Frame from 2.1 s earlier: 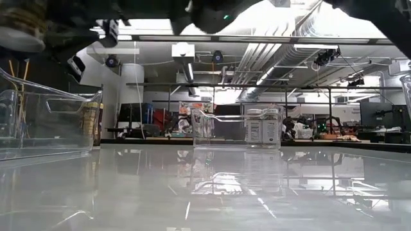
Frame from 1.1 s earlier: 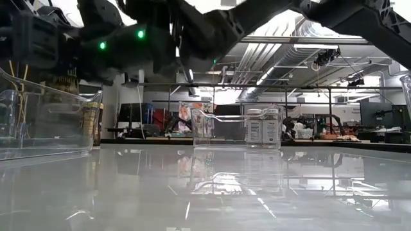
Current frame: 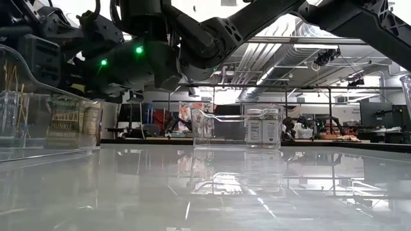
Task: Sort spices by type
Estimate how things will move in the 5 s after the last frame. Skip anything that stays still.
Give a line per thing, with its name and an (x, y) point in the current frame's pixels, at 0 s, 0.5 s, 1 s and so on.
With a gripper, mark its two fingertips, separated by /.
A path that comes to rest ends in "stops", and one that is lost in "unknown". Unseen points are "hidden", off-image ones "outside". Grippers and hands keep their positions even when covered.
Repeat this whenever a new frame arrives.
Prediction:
robot's right gripper: (42, 85)/(77, 92) (37, 60)/(73, 67) (27, 21)/(67, 31) (30, 34)/(67, 36) (120, 80)/(133, 73) (129, 78)/(137, 81) (106, 75)/(106, 75) (102, 81)/(102, 81) (97, 95)/(97, 95) (91, 99)/(91, 99) (92, 104)/(92, 104)

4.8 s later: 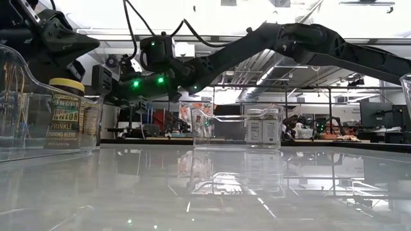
yellow-lidded seasoning jar: (92, 124) (97, 125) (106, 125) (119, 126) (125, 128) (125, 132) (125, 136) (127, 137) (132, 137) (130, 137) (136, 137)
robot's right gripper: (92, 102)/(92, 102) (95, 104)/(95, 104) (104, 107)/(104, 107) (121, 108)/(121, 108) (139, 109)/(139, 109) (160, 113)/(160, 113) (157, 113)/(157, 113) (137, 114)/(144, 117) (126, 118)/(143, 120) (124, 137)/(141, 136) (132, 145)/(143, 143)

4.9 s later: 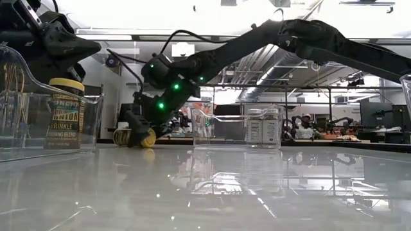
yellow-lidded seasoning jar: (65, 114) (65, 114) (65, 114) (65, 114) (65, 114) (65, 114) (65, 114) (65, 114) (72, 114) stops
yellow-lidded seasoning jar: (134, 137) (142, 123) (135, 33) hidden (69, 14) (79, 30) (91, 51) (103, 71) (118, 51) (88, 17) (51, 15)
robot's right gripper: (129, 146)/(144, 143) (148, 138)/(156, 134) (153, 45)/(161, 47) outside (62, 3)/(87, 24) (79, 47)/(100, 65) (85, 66)/(106, 81) (101, 78)/(122, 90) (130, 62)/(147, 74) outside/(97, 24) outside/(39, 2)

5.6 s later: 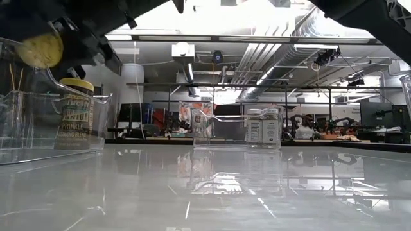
yellow-lidded seasoning jar: (74, 114) (75, 114) (76, 114) (95, 115) (115, 115) (130, 116) (135, 116) stops
yellow-lidded seasoning jar: (22, 47) (34, 63) (45, 78) (57, 84) (69, 88) (85, 90) (107, 67) (126, 40) (138, 45) (140, 65) (105, 89)
clear plastic bin: (46, 110) (47, 110) (48, 110) (55, 109) (63, 108) (70, 105) (74, 102) (74, 102) (74, 102) (76, 101) (78, 101)
robot's right gripper: outside/(21, 58) (23, 77)/(52, 85) (37, 91)/(62, 95) (52, 108)/(75, 109) (71, 111)/(90, 111) (98, 110)/(113, 110) (110, 77)/(123, 81) (132, 40)/(148, 55) (129, 35)/(149, 55) (142, 47)/(162, 66) (128, 37)/(153, 63)

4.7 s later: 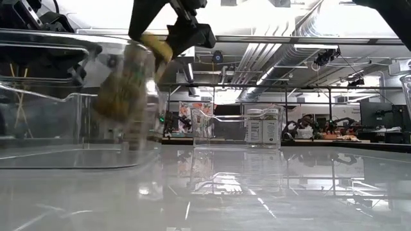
yellow-lidded seasoning jar: (132, 80) (92, 94) (53, 107) (53, 107) (53, 107) (66, 109) (80, 112) (88, 113) (95, 114) stops
robot's right gripper: (135, 41)/(160, 66) (117, 29)/(142, 57) outside outside (0, 39)/(0, 39) (22, 57)/(22, 57) (48, 71)/(48, 71) (75, 85)/(75, 85) (61, 72)/(61, 72) (37, 41)/(37, 41) (90, 81)/(90, 81)

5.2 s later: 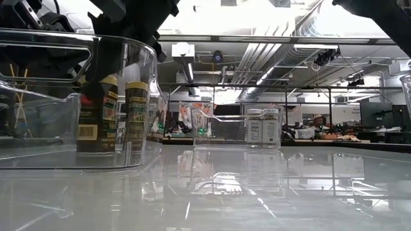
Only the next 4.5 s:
yellow-lidded seasoning jar: (98, 114) (107, 117) stops
robot's right gripper: (90, 82)/(90, 82) (101, 87)/(101, 87) outside outside outside outside (80, 19)/(81, 19) outside outside outside

